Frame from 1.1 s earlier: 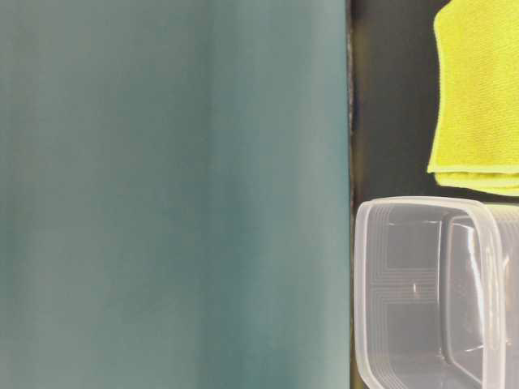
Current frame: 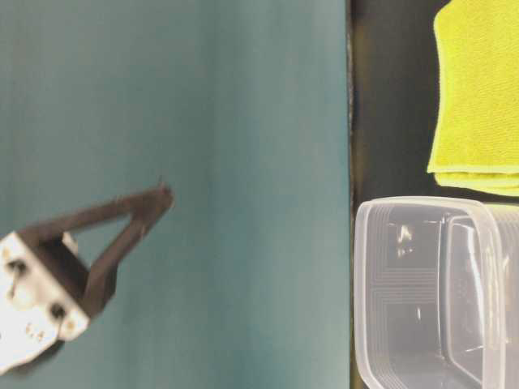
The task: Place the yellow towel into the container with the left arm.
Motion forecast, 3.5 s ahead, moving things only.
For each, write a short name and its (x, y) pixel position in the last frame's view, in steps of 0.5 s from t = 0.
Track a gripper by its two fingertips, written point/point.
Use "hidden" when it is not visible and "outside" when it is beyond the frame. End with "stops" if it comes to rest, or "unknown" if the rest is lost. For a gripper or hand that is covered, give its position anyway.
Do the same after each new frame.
yellow towel: (482, 92) (482, 92) (482, 92) (424, 90) (330, 87) (315, 132) (351, 208) (386, 285)
black robot gripper: (171, 199)/(168, 191) (270, 111)/(267, 104) (444, 86)/(441, 80) (441, 82)/(439, 77) (315, 76)/(313, 70) (290, 127)/(287, 124) (330, 215)/(327, 217) (369, 304)/(366, 309)

